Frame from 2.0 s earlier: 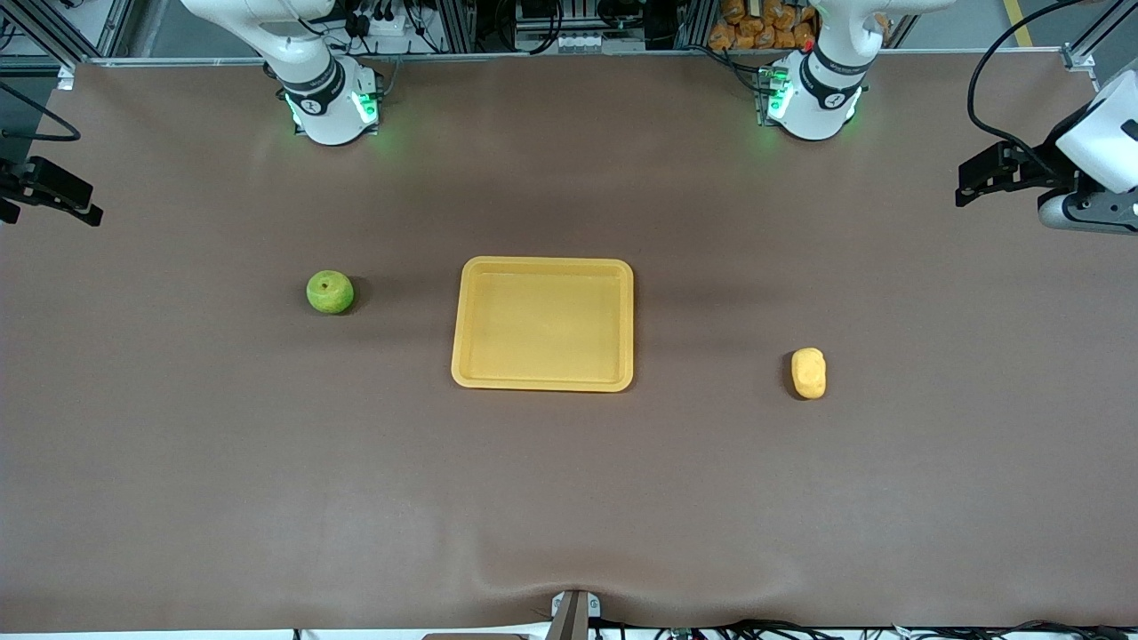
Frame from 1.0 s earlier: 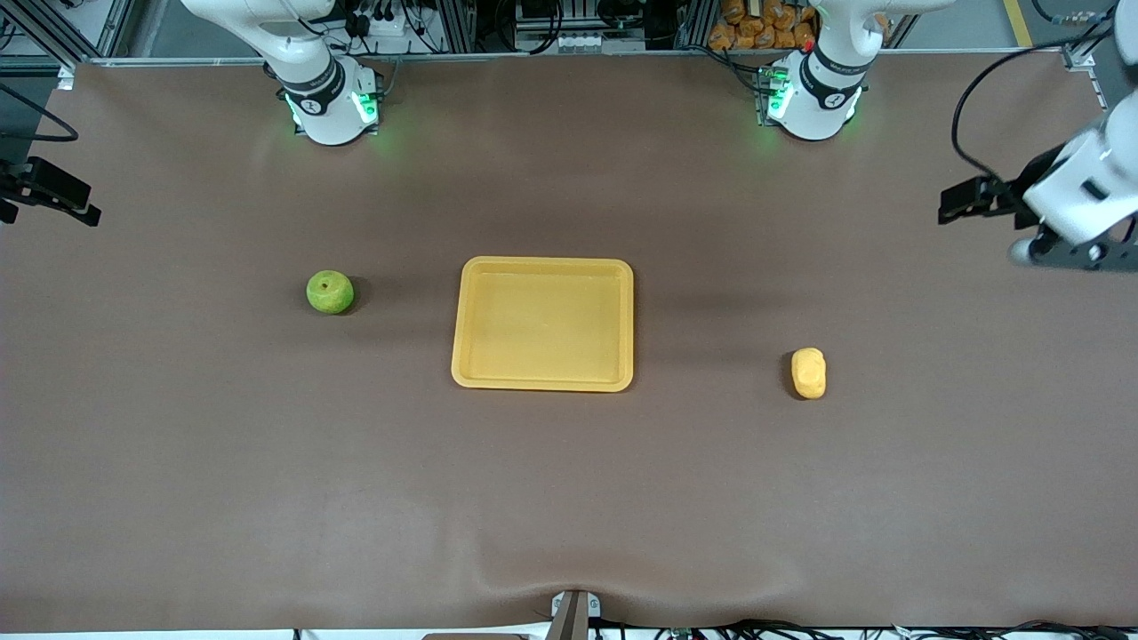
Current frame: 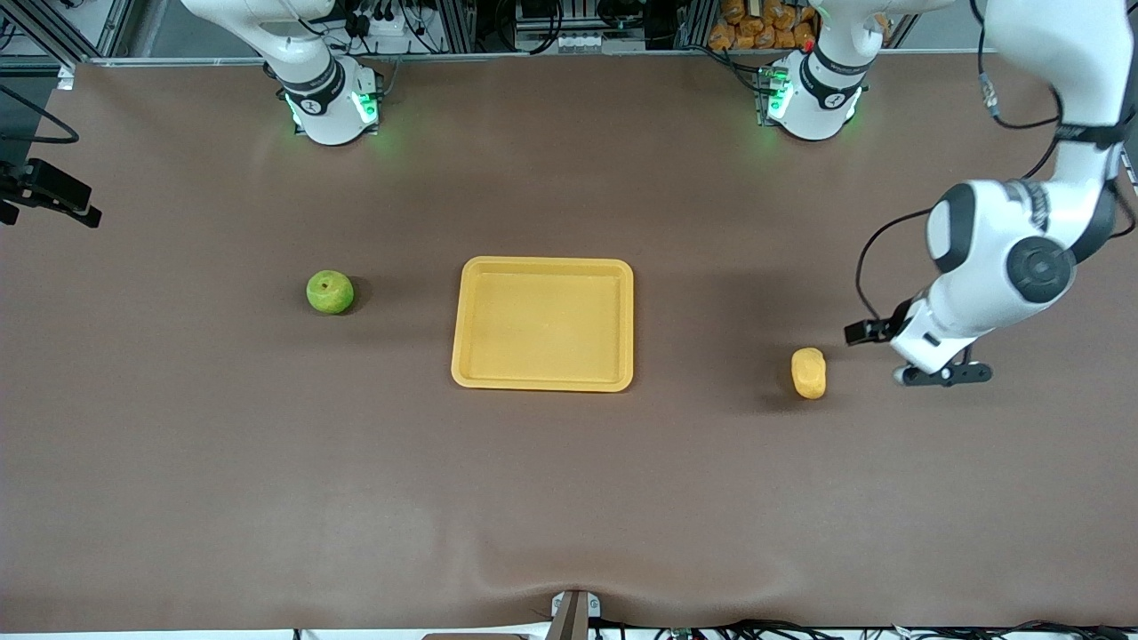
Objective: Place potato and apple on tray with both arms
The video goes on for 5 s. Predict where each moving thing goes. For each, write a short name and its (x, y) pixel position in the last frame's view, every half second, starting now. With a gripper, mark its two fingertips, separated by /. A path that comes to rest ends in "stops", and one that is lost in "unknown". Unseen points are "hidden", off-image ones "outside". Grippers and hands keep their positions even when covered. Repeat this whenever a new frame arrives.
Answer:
yellow potato: (809, 372) (809, 372) (809, 372) (809, 376) (785, 388) (713, 374) (624, 354) hidden hidden hidden hidden
robot's left gripper: (856, 344)/(908, 341) (814, 377)/(861, 367) (791, 378)/(837, 370) (802, 389)/(831, 385) (788, 403)/(817, 397) (704, 388)/(734, 380) (616, 365)/(645, 359) (587, 340)/(615, 339) (581, 328)/(609, 329) (583, 323)/(610, 325) (582, 320)/(622, 324)
robot's right gripper: (20, 219)/(97, 221) (36, 230)/(111, 232) (55, 240)/(127, 241) (74, 244)/(144, 245) (96, 261)/(162, 262) (130, 277)/(191, 277) (166, 290)/(223, 293) (207, 297)/(259, 300) (252, 302)/(300, 304) (281, 299)/(327, 302) (297, 291)/(341, 293)

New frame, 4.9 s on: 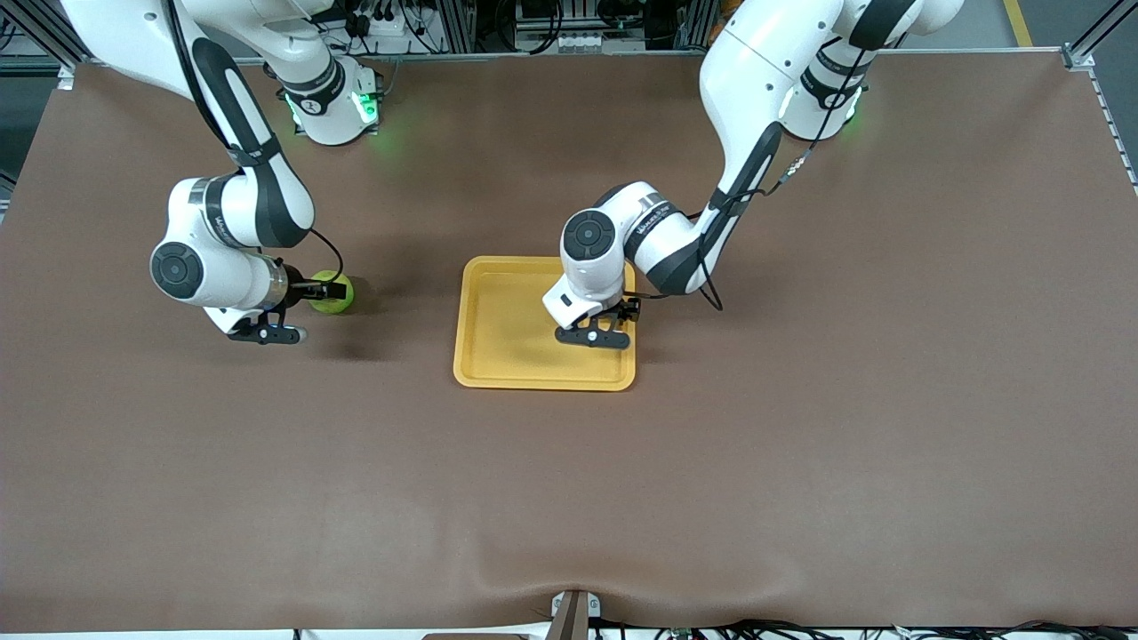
green apple: (329, 292) (329, 292) (330, 292) (332, 293) (337, 297) (361, 302) (396, 305) (447, 315) (474, 317) (485, 319) (489, 319)
robot's left gripper: (584, 320)/(620, 323) (572, 326)/(621, 331) (699, 398)/(756, 388) (821, 420)/(881, 405) (874, 367)/(940, 358) (906, 307)/(976, 297) (869, 309)/(933, 297) (891, 312)/(953, 300) (929, 320)/(993, 313) (960, 303)/(1032, 297) (980, 237)/(1058, 238)
robot's right gripper: (296, 291)/(340, 294) (302, 293)/(346, 295) (309, 292)/(348, 294) (313, 291)/(352, 292) (316, 296)/(356, 297) (339, 302)/(382, 304) (375, 304)/(417, 309) (429, 311)/(471, 320) (455, 310)/(495, 321) (472, 313)/(510, 325) (474, 314)/(512, 326)

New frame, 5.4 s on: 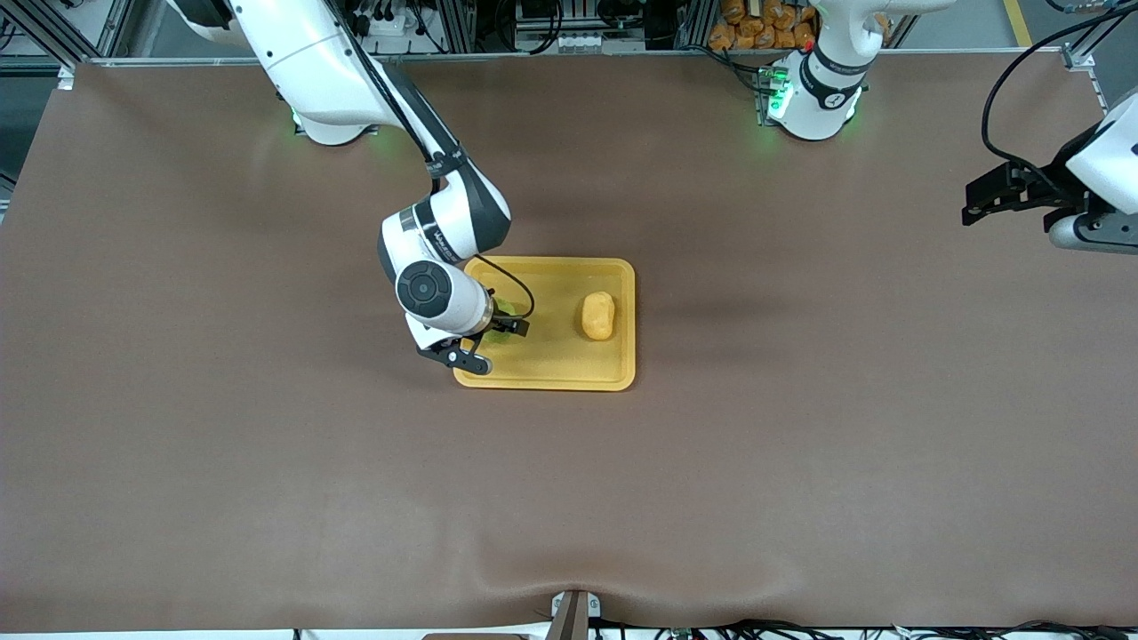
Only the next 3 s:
robot's left gripper: (972, 226)/(1050, 231) (993, 216)/(1071, 218) (990, 219)/(1068, 221) (978, 226)/(1057, 229) stops
robot's right gripper: (473, 313)/(517, 327) (463, 314)/(511, 329) (393, 328)/(444, 349) (297, 337)/(347, 366) (204, 321)/(256, 349) (108, 289)/(165, 310) (28, 236)/(89, 255)

